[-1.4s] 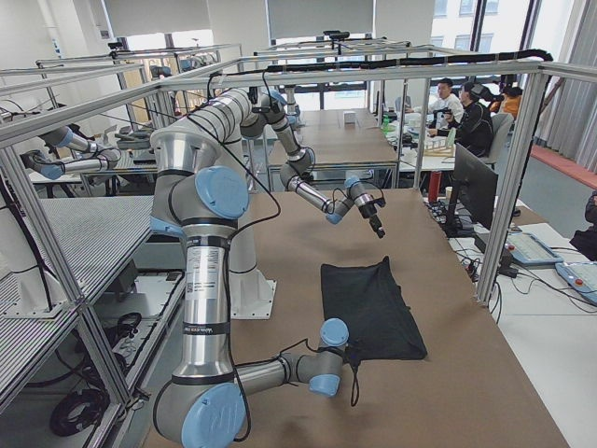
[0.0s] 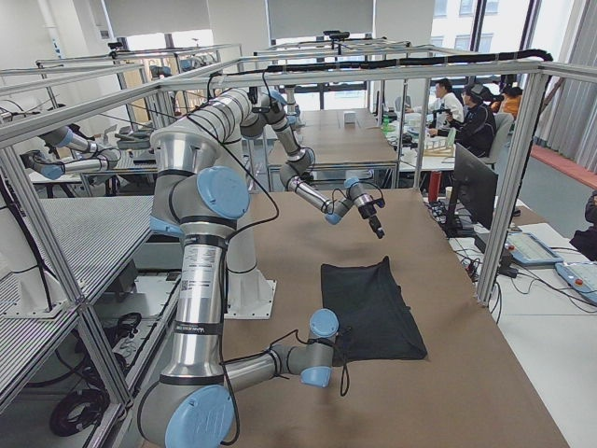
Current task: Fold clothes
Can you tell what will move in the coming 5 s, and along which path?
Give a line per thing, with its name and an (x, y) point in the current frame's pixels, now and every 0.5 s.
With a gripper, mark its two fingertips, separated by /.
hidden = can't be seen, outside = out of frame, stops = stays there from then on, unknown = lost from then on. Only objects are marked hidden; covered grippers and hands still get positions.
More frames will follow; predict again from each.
black garment: (368, 312) (368, 312) (368, 312) (366, 311) (359, 308) (351, 306) (342, 306) (337, 305) stops
left gripper: (327, 352)/(332, 355) (329, 353)/(333, 356) (330, 355)/(333, 357) (329, 355)/(332, 357) (313, 344)/(316, 346) (297, 332)/(300, 334) (283, 321)/(286, 322) (282, 314)/(285, 316) (305, 319)/(309, 321) (327, 323)/(333, 325) (340, 326)/(345, 328)
right gripper: (380, 238)/(384, 234) (379, 238)/(384, 235) (379, 238)/(384, 235) (379, 238)/(383, 235) (379, 238)/(383, 235) (379, 238)/(383, 234) (378, 239)/(383, 235) (374, 240)/(379, 237) (364, 245)/(369, 242) (353, 249)/(358, 247) (346, 253)/(350, 251)

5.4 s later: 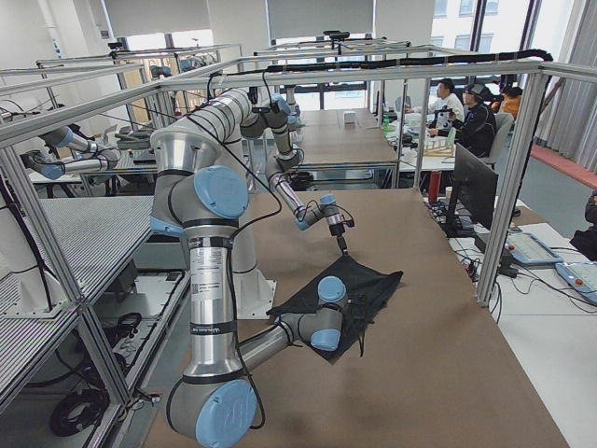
black garment: (337, 305) (337, 305) (340, 303) (343, 300) (358, 299) (378, 299) stops
left gripper: (340, 326)/(345, 328) (340, 326)/(345, 328) (340, 326)/(345, 328) (340, 326)/(345, 328) (341, 326)/(347, 328) (343, 326)/(349, 328) (351, 319)/(357, 319) (359, 312)/(365, 310) (375, 311)/(381, 309) (392, 312)/(397, 309) (409, 313)/(413, 309)
right gripper: (343, 256)/(347, 255) (343, 255)/(346, 254) (349, 252)/(351, 251) (355, 249)/(358, 248) (381, 253)/(384, 251) (418, 260)/(421, 259) (422, 257)/(425, 255) (426, 254)/(429, 252) (425, 252)/(428, 250) (423, 251)/(426, 248) (421, 249)/(424, 246)

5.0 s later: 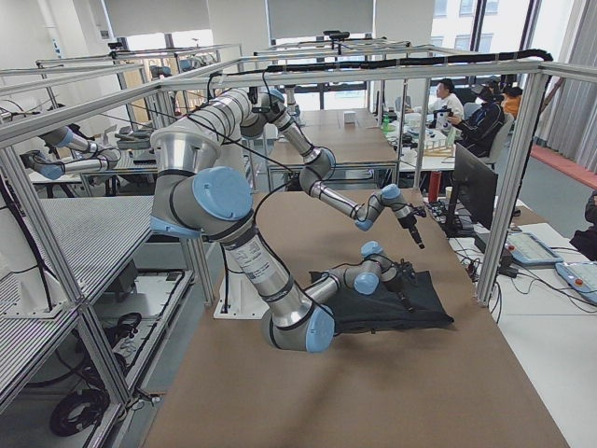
left gripper: (409, 313)/(413, 309) (411, 313)/(414, 309) (412, 313)/(416, 310) (413, 314)/(417, 310) (414, 320)/(417, 317) (415, 325)/(417, 322) (415, 326)/(418, 323) (415, 320)/(419, 318) (412, 315)/(417, 313) (395, 314)/(400, 312) (377, 313)/(383, 311)

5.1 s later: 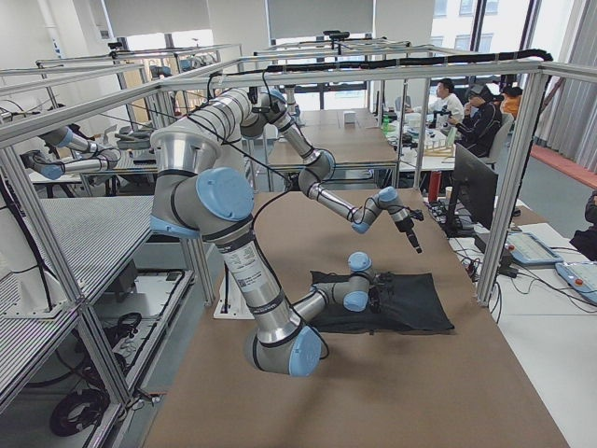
left gripper: (373, 313)/(379, 311) (368, 312)/(374, 310) (363, 311)/(369, 309) (356, 311)/(363, 309) (344, 318)/(350, 316) (332, 325)/(338, 324) (326, 326)/(331, 325) (321, 327)/(325, 326) (315, 327)/(319, 327) (313, 325)/(316, 325) (310, 322)/(313, 322)

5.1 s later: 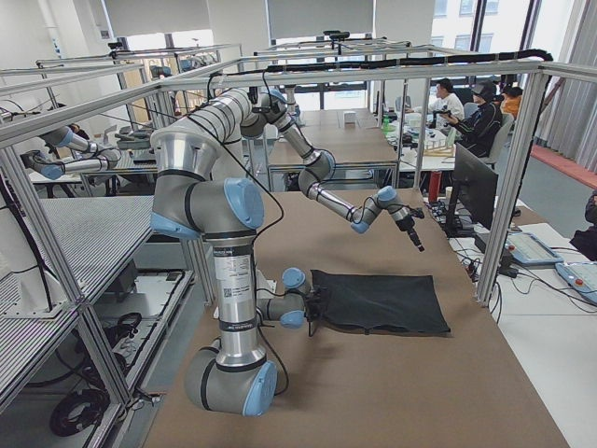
black garment: (377, 302) (377, 302) (378, 303) (379, 303) (380, 303) (381, 303) (382, 303) (382, 303) (380, 303) (368, 303) (356, 303)
left gripper: (310, 321)/(312, 321) (311, 319)/(314, 319) (314, 319)/(317, 319) (318, 318)/(321, 318) (320, 318)/(323, 318) (323, 317)/(325, 317) (324, 316)/(326, 316) (324, 316)/(326, 316) (323, 315)/(325, 315) (314, 308)/(317, 308) (306, 300)/(308, 300)
right gripper: (421, 252)/(424, 249) (419, 252)/(423, 249) (389, 249)/(393, 246) (358, 246)/(364, 244) (338, 254)/(344, 252) (320, 263)/(325, 261) (311, 268)/(316, 266) (311, 270)/(314, 269) (311, 271)/(314, 270) (311, 264)/(314, 263) (312, 257)/(315, 256)

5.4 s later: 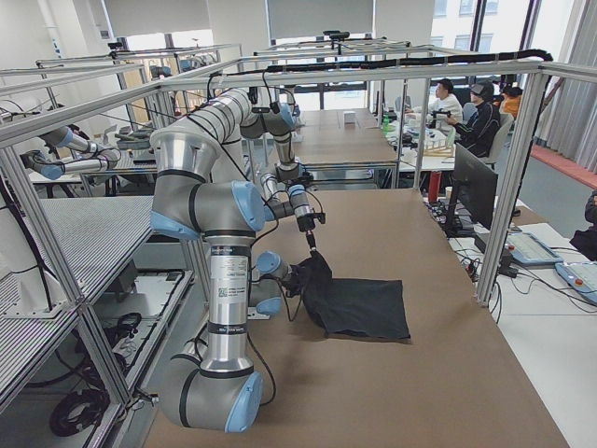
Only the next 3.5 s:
black garment: (348, 302) (357, 303) (366, 303) (371, 304) stops
left gripper: (299, 295)/(302, 295) (318, 299)/(321, 298) (337, 303)/(340, 302) (351, 306)/(354, 305) (356, 308)/(362, 307) (359, 306)/(367, 303) (366, 304)/(373, 301) (403, 342)/(409, 339)
right gripper: (312, 252)/(315, 251) (336, 252)/(339, 251) (360, 251)/(363, 250) (372, 254)/(376, 253) (377, 260)/(382, 258) (384, 254)/(391, 251) (393, 239)/(400, 238) (400, 221)/(405, 220)

